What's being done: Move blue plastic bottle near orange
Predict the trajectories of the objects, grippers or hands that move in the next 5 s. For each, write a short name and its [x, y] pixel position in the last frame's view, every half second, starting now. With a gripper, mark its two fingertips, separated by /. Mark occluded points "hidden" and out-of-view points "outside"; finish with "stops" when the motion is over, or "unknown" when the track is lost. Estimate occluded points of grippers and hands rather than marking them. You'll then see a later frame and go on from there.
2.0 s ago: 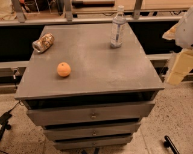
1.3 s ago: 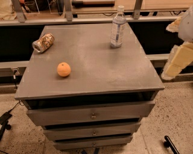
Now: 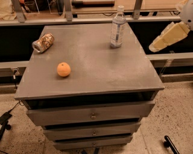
robot gripper: [151, 49]/[176, 6] [130, 45]/[155, 11] [115, 47]/[135, 19] [113, 47]/[133, 19] [113, 40]/[133, 17] [112, 32]/[129, 15] [110, 30]/[124, 15] [109, 31]/[123, 15] [109, 29]/[120, 16] [110, 26]/[116, 18] [110, 26]/[114, 20]

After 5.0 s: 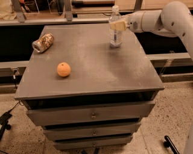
clear blue plastic bottle: [115, 29] [111, 28] [103, 27] [95, 34] [87, 41] [83, 45] [80, 48] [79, 48] [78, 48] [77, 51] [76, 50]
robot gripper: [110, 26]/[114, 20] [106, 25]/[110, 20] [97, 24]/[102, 19] [89, 30]/[93, 24] [81, 37]/[85, 30] [77, 41]/[81, 34] [74, 44]/[78, 36] [73, 45]/[77, 37] [72, 45]/[77, 37] [70, 49]/[81, 36] [70, 51]/[84, 34]

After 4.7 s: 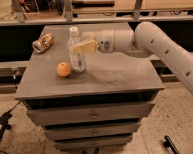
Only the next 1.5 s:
robot gripper: [70, 50]/[83, 35] [71, 51]/[85, 33] [78, 48]/[89, 28] [85, 44]/[91, 22]

